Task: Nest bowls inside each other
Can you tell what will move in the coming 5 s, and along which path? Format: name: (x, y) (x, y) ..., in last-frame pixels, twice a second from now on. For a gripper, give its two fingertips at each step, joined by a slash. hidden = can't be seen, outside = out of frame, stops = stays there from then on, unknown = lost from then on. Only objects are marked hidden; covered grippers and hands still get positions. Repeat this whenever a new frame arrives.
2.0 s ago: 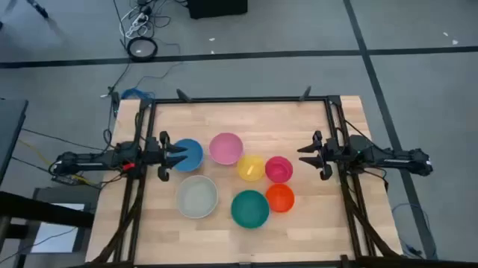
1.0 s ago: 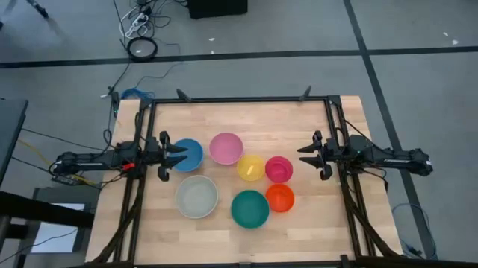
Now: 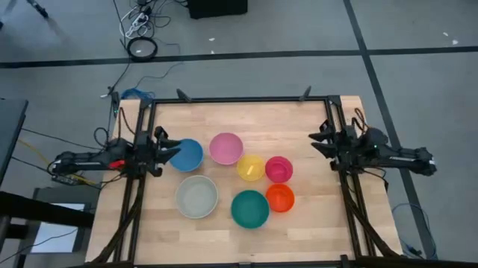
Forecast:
robot's left gripper: (181, 143)/(180, 150) (195, 135)/(197, 142) (200, 132)/(202, 139) (200, 134)/(202, 140) (187, 132)/(191, 137) (184, 130)/(189, 134) (183, 129)/(189, 134) (175, 145)/(178, 151) (174, 159)/(174, 166) (171, 162)/(171, 170) (170, 164)/(171, 171)
robot's right gripper: (310, 143)/(308, 136) (267, 130)/(268, 123) (241, 132)/(240, 126) (230, 135)/(230, 129) (233, 125)/(237, 117) (241, 131)/(248, 125) (234, 138)/(240, 132) (235, 133)/(242, 127) (237, 139)/(242, 132) (237, 146)/(242, 139) (237, 149)/(242, 142)

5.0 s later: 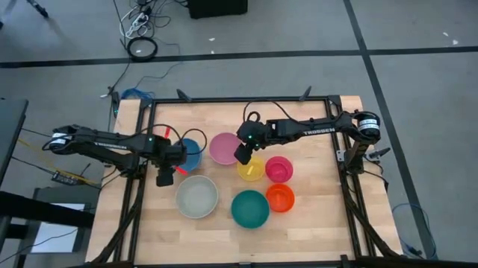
blue bowl: (184, 155) (186, 155) (189, 153) (190, 153) (190, 153) (190, 153) (190, 153) (190, 153) (191, 154) (190, 152) (191, 162)
robot's left gripper: (170, 164)/(171, 171) (174, 163)/(174, 170) (189, 153)/(190, 161) (187, 131)/(188, 140) (184, 131)/(186, 140) (188, 132)/(190, 141) (191, 129)/(193, 138) stops
robot's right gripper: (237, 149)/(242, 142) (235, 147)/(241, 140) (213, 121)/(218, 114) (197, 134)/(201, 126) (197, 141)/(202, 134) (197, 142)/(202, 135) (196, 143)/(200, 137) (198, 142)/(199, 140) (199, 141)/(199, 140) (197, 138)/(197, 138) (196, 158)/(196, 158)

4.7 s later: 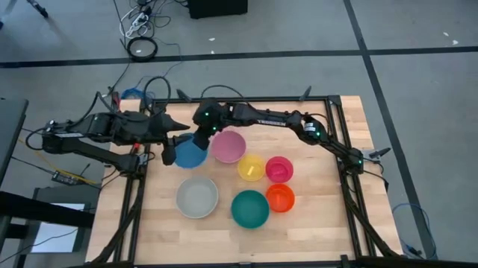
blue bowl: (189, 150) (193, 170) (197, 190) (198, 194) stops
teal bowl: (250, 209) (250, 209) (250, 209) (250, 209) (250, 209) (250, 209) (247, 208) (240, 207) (221, 202) (201, 196) (198, 195)
robot's right gripper: (194, 135)/(194, 135) (198, 166)/(198, 166) (205, 177)/(207, 169) (239, 176)/(240, 167) (245, 196)/(242, 186) (243, 200)/(241, 191) (242, 199)/(240, 196) (229, 191)/(229, 190) (203, 180)/(203, 180) (192, 177)/(192, 177) (195, 182)/(195, 175)

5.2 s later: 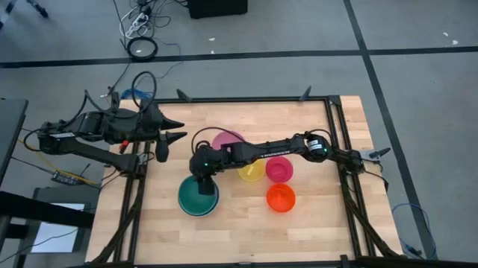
light pink bowl: (229, 147) (229, 147) (229, 147) (229, 147) (229, 148) (230, 146) (226, 150) (211, 167) (200, 182) (196, 195) (196, 195)
robot's right gripper: (192, 181)/(192, 170) (196, 172)/(197, 163) (193, 169)/(195, 160) (210, 156)/(212, 148) (215, 159)/(218, 151) (218, 164)/(221, 156) (218, 157)/(218, 156) (200, 183)/(200, 183) (200, 200)/(200, 199) (199, 208)/(198, 198) (214, 179)/(214, 170)

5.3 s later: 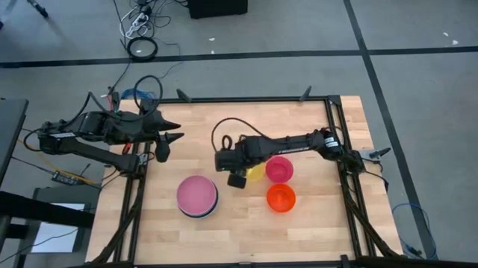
small yellow bowl: (251, 167) (251, 167) (248, 167) (232, 166) (211, 176) (201, 190) (198, 195) stops
robot's right gripper: (236, 168)/(238, 159) (243, 181)/(245, 173) (244, 182)/(246, 175) (236, 175)/(236, 175) (210, 196)/(210, 196) (206, 202)/(205, 198) (205, 203)/(203, 196) (253, 176)/(253, 170) (264, 160)/(267, 155) (269, 176)/(272, 171) (265, 181)/(267, 176)

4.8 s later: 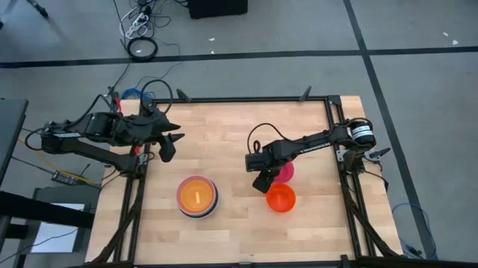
small magenta bowl: (280, 170) (276, 163) (239, 165) (212, 172) (202, 184) (197, 192) stops
robot's right gripper: (266, 180)/(269, 176) (263, 175)/(265, 173) (239, 168)/(239, 168) (215, 189)/(215, 189) (203, 202)/(203, 202) (204, 203)/(202, 197) (207, 203)/(206, 196) (205, 201)/(204, 195) (209, 202)/(208, 197) (256, 184)/(257, 179) (270, 208)/(272, 201)

